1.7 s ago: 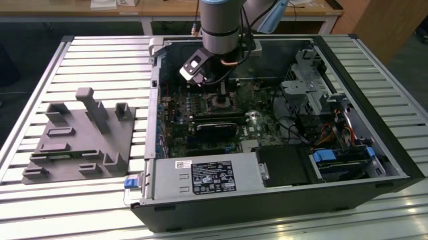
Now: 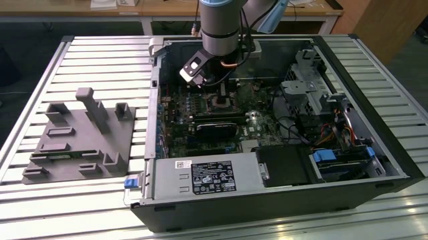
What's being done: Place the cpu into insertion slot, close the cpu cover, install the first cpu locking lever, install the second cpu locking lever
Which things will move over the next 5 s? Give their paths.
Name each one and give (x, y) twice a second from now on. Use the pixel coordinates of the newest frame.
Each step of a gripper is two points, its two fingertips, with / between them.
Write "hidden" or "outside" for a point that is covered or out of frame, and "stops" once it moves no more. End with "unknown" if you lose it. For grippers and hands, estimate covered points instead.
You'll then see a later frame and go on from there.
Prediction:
gripper: (222, 105)/(222, 105) (222, 105)/(222, 105) (222, 105)/(222, 105) (222, 103)/(222, 103) (222, 100)/(222, 100) (223, 97)/(223, 97) stops

